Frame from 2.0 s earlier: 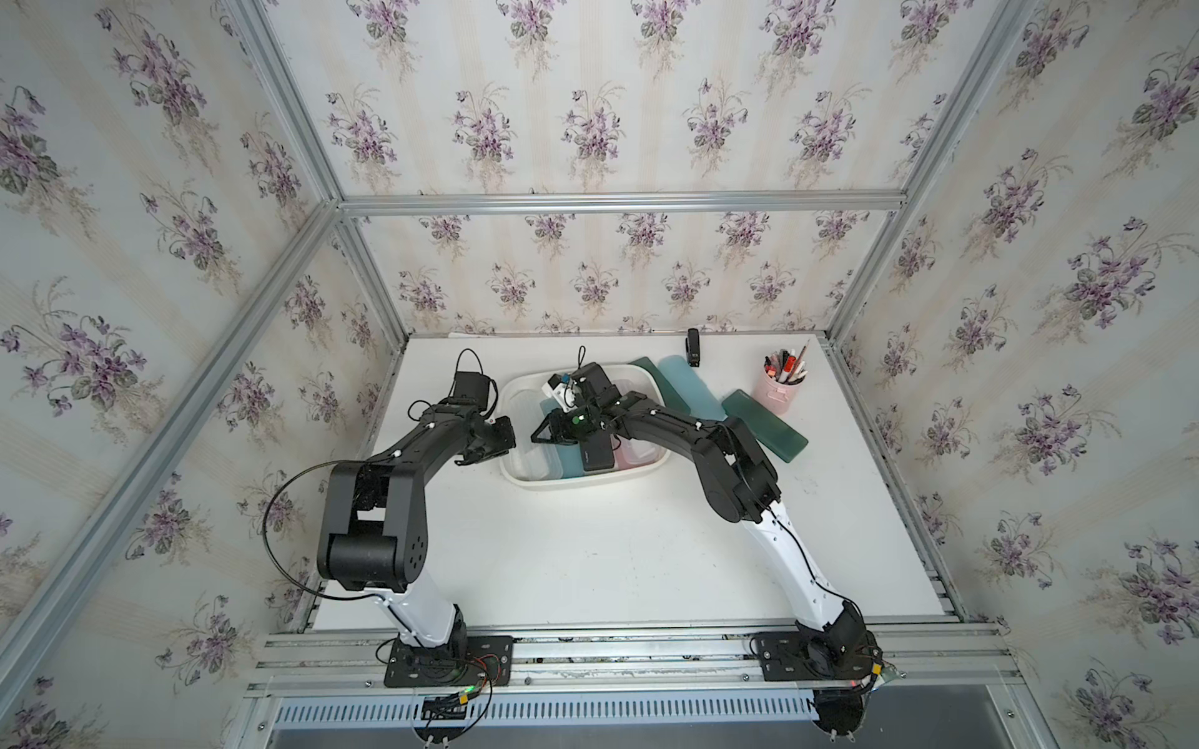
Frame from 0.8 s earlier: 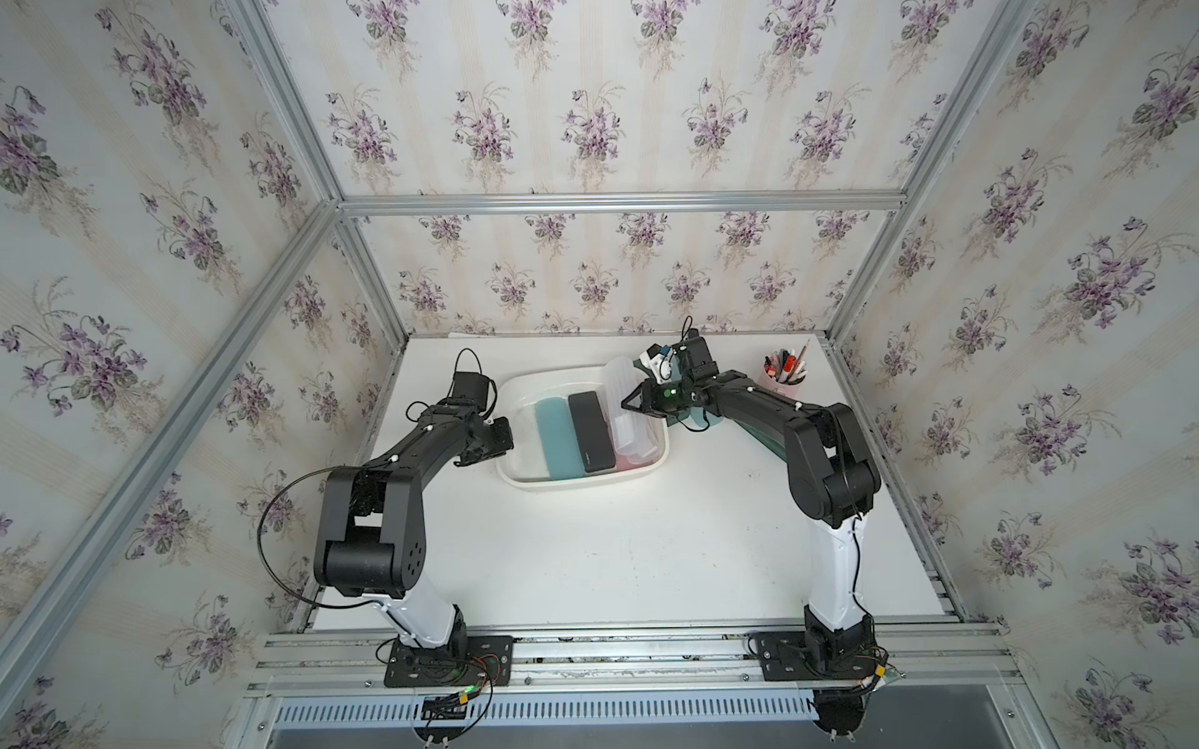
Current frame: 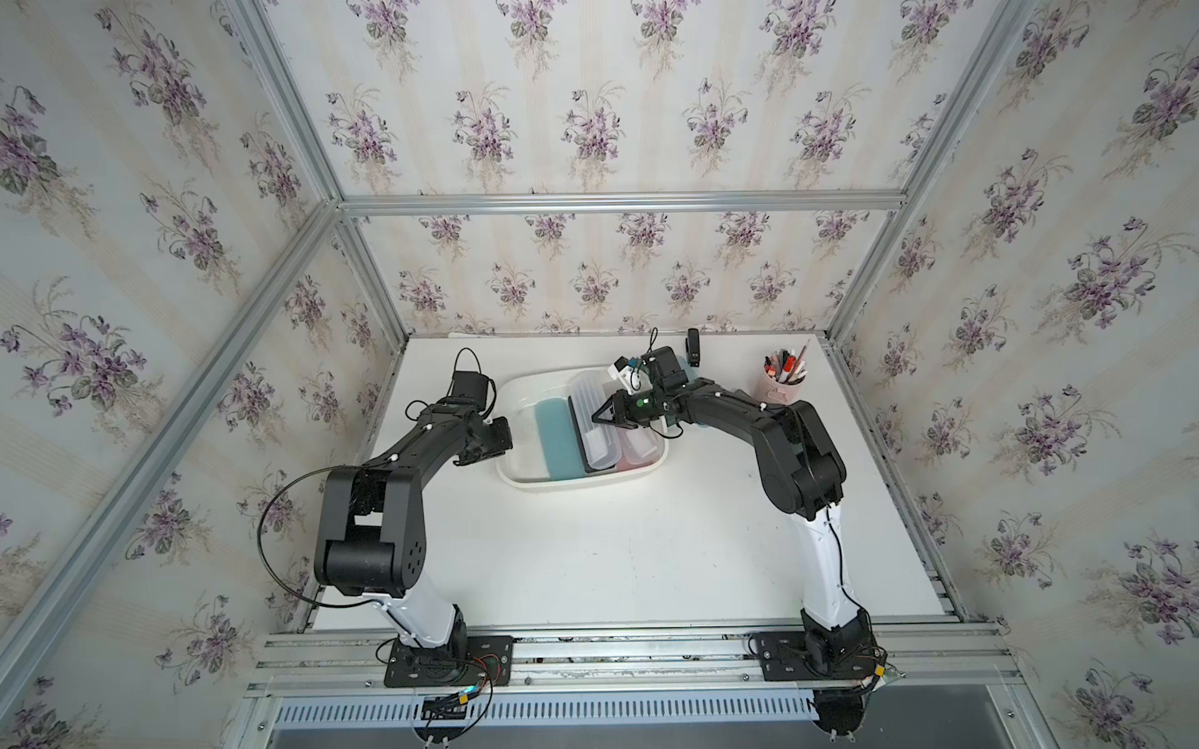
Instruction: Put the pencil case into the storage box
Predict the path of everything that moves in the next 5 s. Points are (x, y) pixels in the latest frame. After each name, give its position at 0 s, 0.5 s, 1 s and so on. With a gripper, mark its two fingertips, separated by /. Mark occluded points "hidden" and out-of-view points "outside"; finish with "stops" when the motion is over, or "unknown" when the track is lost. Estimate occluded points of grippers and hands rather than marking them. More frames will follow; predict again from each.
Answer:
light blue pencil case: (691, 389) (691, 389) (691, 389) (691, 389) (693, 389) (698, 394) (695, 396) (646, 394) (597, 401) (566, 414) (550, 425)
robot's left gripper: (497, 448)/(503, 447) (491, 447)/(510, 442) (481, 438)/(511, 430) (476, 452)/(508, 445) (453, 455)/(486, 447) (448, 450)/(484, 440) (454, 451)/(489, 442) (457, 456)/(493, 446) stops
robot's right gripper: (593, 419)/(598, 421) (598, 416)/(614, 418) (642, 399)/(669, 400) (677, 406)/(709, 404) (685, 397)/(720, 392) (690, 400)/(719, 395) (688, 412)/(716, 411) (631, 389)/(660, 388) (559, 411)/(589, 409) (528, 422)/(558, 424) (533, 431)/(565, 433)

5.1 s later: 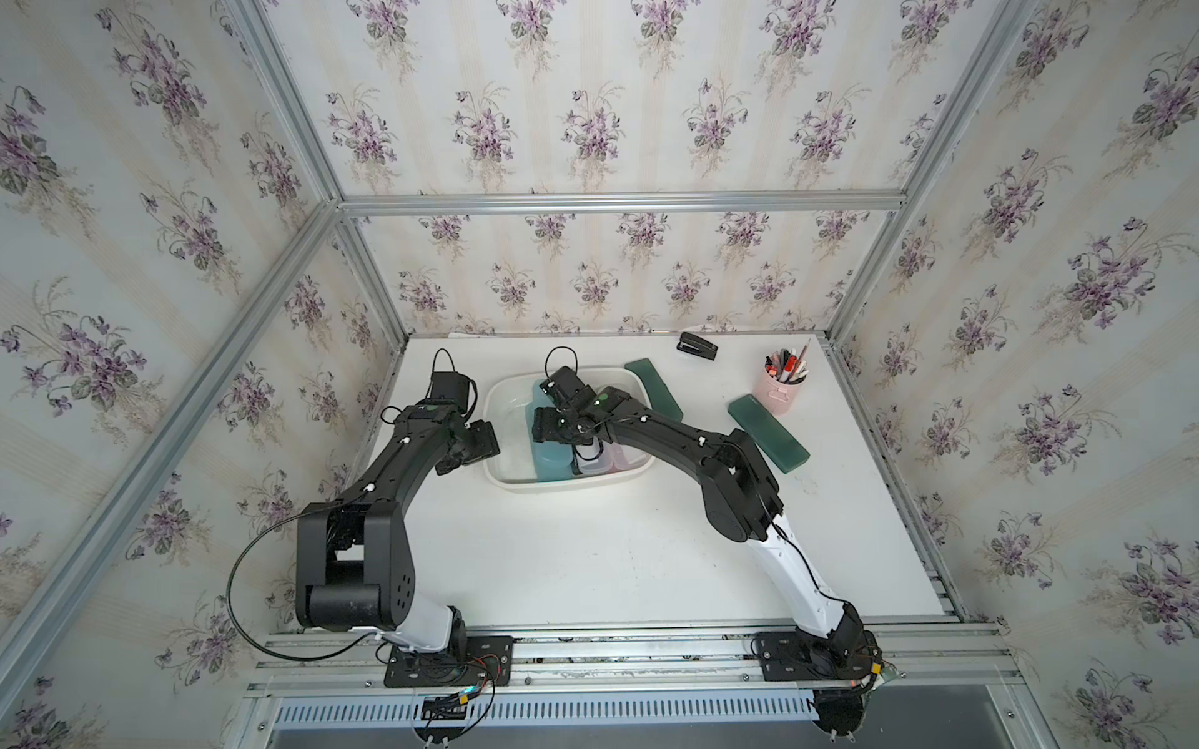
dark green pencil case: (654, 393) (654, 393) (654, 393) (654, 393) (654, 393) (663, 396) (674, 396) (631, 398) (569, 408) (550, 428) (547, 431)
robot's right gripper: (535, 430)/(568, 432) (536, 423)/(578, 427) (644, 385)/(687, 384) (657, 393)/(695, 385) (644, 397)/(679, 387) (654, 401)/(676, 394) (664, 409)/(690, 405) (605, 396)/(635, 392) (545, 416)/(575, 413) (537, 435)/(568, 432) (531, 436)/(573, 433)

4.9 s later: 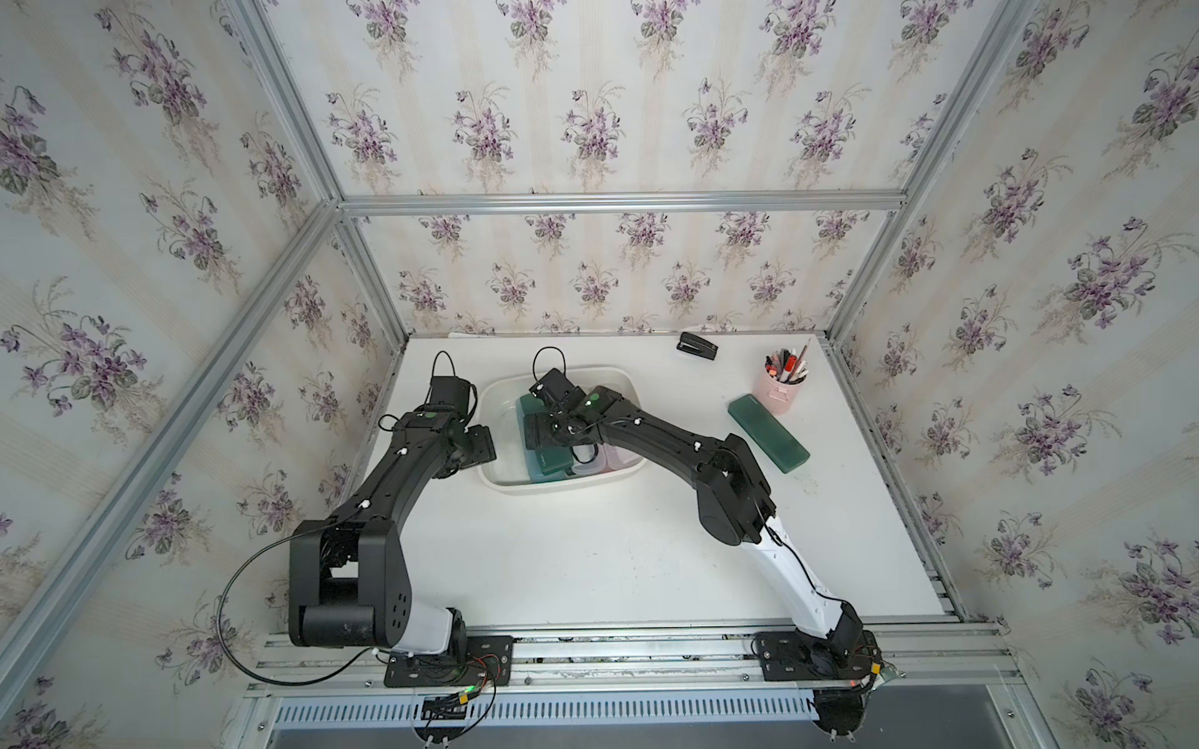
dark green pencil case: (768, 433) (768, 433) (768, 433) (761, 435) (753, 438) (746, 440) (738, 441) (730, 442) (691, 435) (631, 424) (585, 416)
robot's right gripper: (529, 436)/(572, 432) (616, 419)/(661, 414) (735, 427)/(779, 425) (748, 435)/(791, 433) (740, 447)/(776, 447) (731, 442)/(763, 443) (723, 445)/(765, 448) (721, 448)/(751, 450) (681, 433)/(712, 435) (600, 401)/(630, 399) (573, 430)/(603, 424)

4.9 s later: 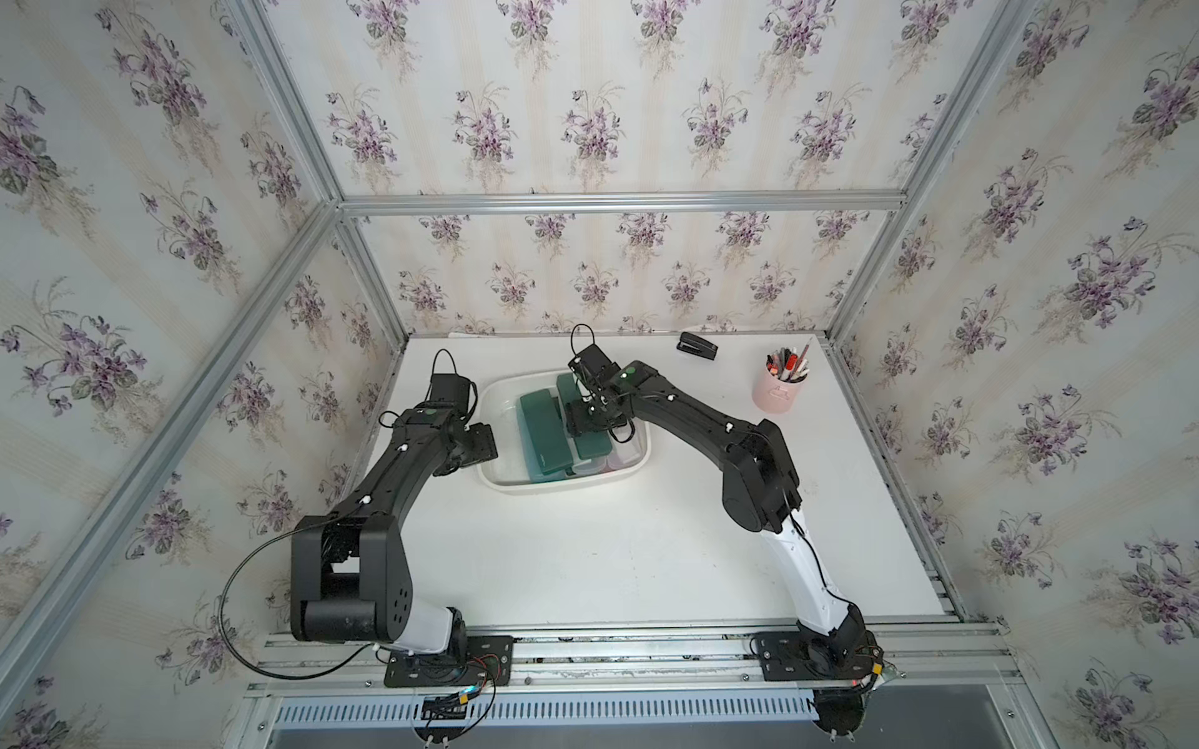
white storage box: (562, 429) (562, 429) (573, 430) (609, 437) (628, 442) stops
translucent white pencil case: (577, 431) (577, 431) (587, 433) (621, 440) (639, 444) stops
light blue pencil case: (540, 436) (540, 436) (550, 440) (583, 450) (601, 455) stops
dark green pencil case: (547, 431) (547, 431) (556, 433) (590, 442) (609, 448) stops
dark green pencil case: (583, 416) (595, 420) (610, 420) (644, 424) (663, 427) stops
black pencil case: (573, 434) (573, 434) (583, 437) (617, 444) (635, 448) stops
pink pencil case: (614, 427) (614, 427) (622, 428) (652, 434) (669, 438) stops
robot's left gripper: (453, 461)/(489, 451) (456, 461)/(491, 450) (466, 453)/(502, 443) (485, 448)/(521, 441) (519, 444)/(555, 440) (510, 464)/(547, 457) (494, 481)/(532, 473) (492, 483)/(530, 475) (462, 454)/(513, 445) (445, 454)/(493, 454) (456, 435)/(501, 439)
robot's right gripper: (570, 427)/(600, 421) (576, 439)/(617, 430) (610, 438)/(652, 433) (654, 447)/(697, 445) (669, 441)/(715, 439) (621, 443)/(660, 432) (591, 443)/(628, 429) (598, 422)/(635, 411) (649, 408)/(691, 400) (763, 443)/(810, 450) (764, 429)/(809, 435)

